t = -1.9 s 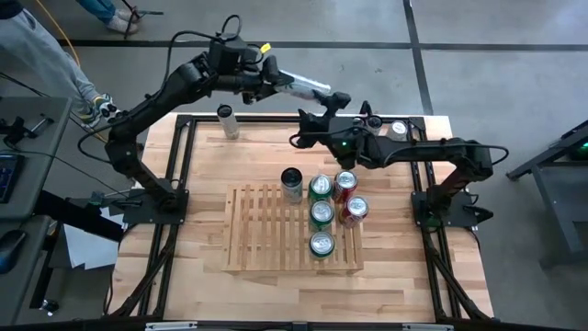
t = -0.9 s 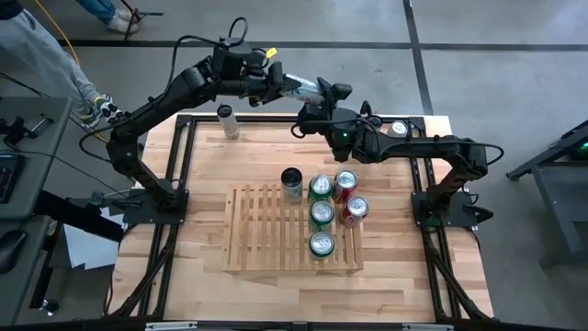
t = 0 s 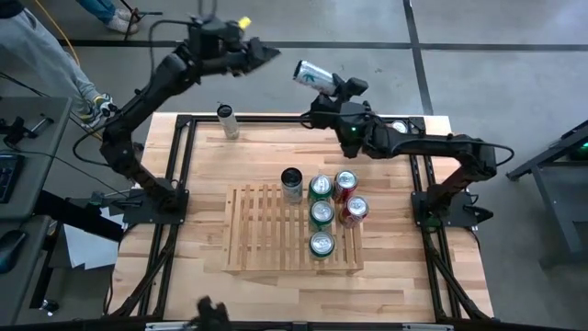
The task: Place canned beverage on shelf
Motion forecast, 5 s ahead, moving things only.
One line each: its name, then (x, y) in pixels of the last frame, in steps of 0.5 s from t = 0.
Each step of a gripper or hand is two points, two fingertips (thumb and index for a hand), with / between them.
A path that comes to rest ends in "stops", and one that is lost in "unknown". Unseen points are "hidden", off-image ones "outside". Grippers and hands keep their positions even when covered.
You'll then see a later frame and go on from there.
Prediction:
tall white can with black lid: (320, 80) (338, 97) (305, 108) (286, 115) (286, 114) (260, 110) (250, 154) (259, 195) (264, 209) (270, 224) (286, 214)
robot's left gripper: (270, 60)/(279, 53) (254, 77)/(262, 85) (268, 99)/(266, 116) (282, 93)/(281, 113) (289, 93)/(288, 107) (253, 74)/(255, 89) (240, 142)/(229, 159) (283, 181)/(278, 198) (287, 201)/(285, 217) (276, 205)/(272, 221) (293, 199)/(293, 217)
robot's right gripper: (322, 86)/(333, 74) (336, 109)/(346, 99) (292, 127)/(295, 115) (285, 127)/(288, 115) (285, 128)/(288, 115) (306, 111)/(311, 95) (342, 92)/(351, 77) (346, 91)/(357, 77) (345, 96)/(354, 80) (338, 116)/(344, 102) (338, 115)/(345, 100)

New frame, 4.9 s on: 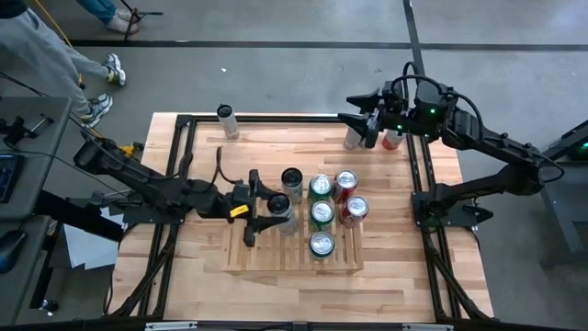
tall white can with black lid: (283, 214) (297, 212) (292, 210) stops
robot's left gripper: (289, 199)/(289, 217) (303, 199)/(304, 217) (298, 195)/(300, 216) (298, 195)/(300, 216) (298, 196)/(300, 216) (298, 195)/(300, 216) (298, 194)/(300, 215) (298, 192)/(301, 217) stops

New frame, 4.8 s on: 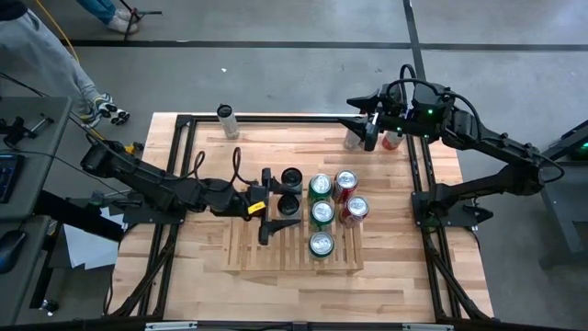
robot's left gripper: (301, 195)/(301, 221) (301, 191)/(301, 218) (290, 173)/(291, 202) (269, 117)/(281, 139) (260, 94)/(275, 104) (252, 97)/(269, 107) (246, 102)/(258, 111) stops
robot's right gripper: (338, 118)/(345, 102) (338, 118)/(345, 102) (338, 118)/(346, 102) (349, 108)/(362, 95) (364, 103)/(381, 93) (351, 106)/(368, 100) (347, 117)/(364, 114) (350, 123)/(367, 118) (347, 128)/(362, 120) (344, 131)/(359, 122) (343, 135)/(354, 128)

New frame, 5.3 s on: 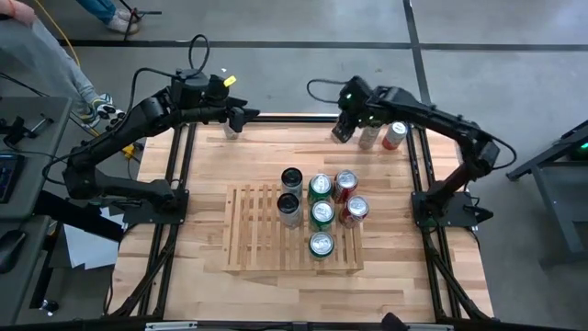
tall white can with black lid: (344, 128) (316, 122) (292, 143) (292, 184) (282, 211) (271, 228) (269, 233) (271, 231) (265, 218) (259, 193) (266, 168)
human hand: (33, 15)/(31, 25) (37, 13)/(37, 23) (39, 14)/(41, 23) stops
robot's left gripper: (247, 103)/(258, 111) (260, 100)/(264, 115) (265, 125)/(255, 139) (253, 146)/(231, 150) (260, 204)/(241, 202) (262, 234)/(242, 233) (277, 254)/(259, 253) (279, 252)/(265, 252) (275, 242)/(264, 242) (267, 195)/(254, 202) (281, 167)/(281, 184)
robot's right gripper: (340, 127)/(349, 118) (326, 118)/(329, 103) (310, 144)/(306, 125) (317, 179)/(303, 161) (314, 202)/(296, 184) (294, 224)/(280, 204) (293, 224)/(279, 205) (295, 224)/(281, 205) (303, 215)/(281, 185) (319, 179)/(305, 149) (286, 155)/(286, 131)

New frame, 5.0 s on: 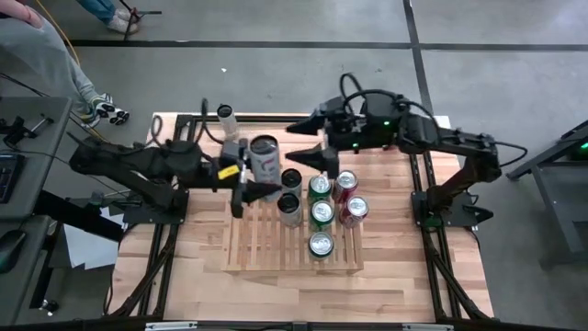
tall white can with black lid: (266, 168) (273, 172) (276, 176) (276, 178) (293, 197) (285, 223) (279, 237) (286, 241) (285, 234) stops
human hand: (38, 17)/(41, 27) (38, 17)/(41, 27) outside outside (59, 15)/(57, 28) (69, 29)/(66, 40) (57, 32)/(53, 43) (55, 30)/(51, 41) (57, 31)/(51, 42) outside outside
robot's left gripper: (281, 167)/(281, 184) (288, 171)/(288, 189) (290, 175)/(290, 193) (290, 176)/(289, 195) (258, 158)/(256, 178) (237, 134)/(237, 152) (241, 140)/(240, 158) (249, 141)/(248, 159) stops
robot's right gripper: (286, 155)/(286, 131) (279, 176)/(274, 149) (271, 180)/(268, 153) (271, 175)/(269, 157) (290, 192)/(287, 172) (280, 226)/(278, 204) (273, 243)/(276, 222) (276, 249)/(279, 228) (277, 241)/(280, 220) (286, 233)/(288, 212) (271, 235)/(269, 212)

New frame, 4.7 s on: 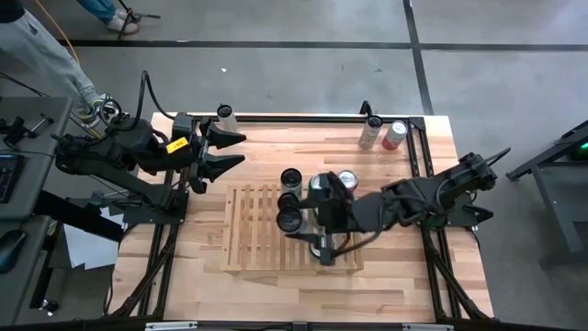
human hand: outside outside outside outside outside outside outside (57, 41)/(54, 51) (48, 43)/(42, 54) (47, 43)/(38, 53) (38, 46)/(27, 56)
robot's left gripper: (246, 138)/(245, 157) (246, 138)/(245, 157) (246, 136)/(244, 154) (245, 136)/(244, 154) (245, 136)/(244, 154) (248, 143)/(246, 162) (260, 197)/(259, 214) (277, 228)/(277, 229) (280, 233)/(280, 233) stops
robot's right gripper: (285, 230)/(286, 208) (271, 242)/(270, 221) (285, 239)/(283, 218) (280, 244)/(279, 224) stops

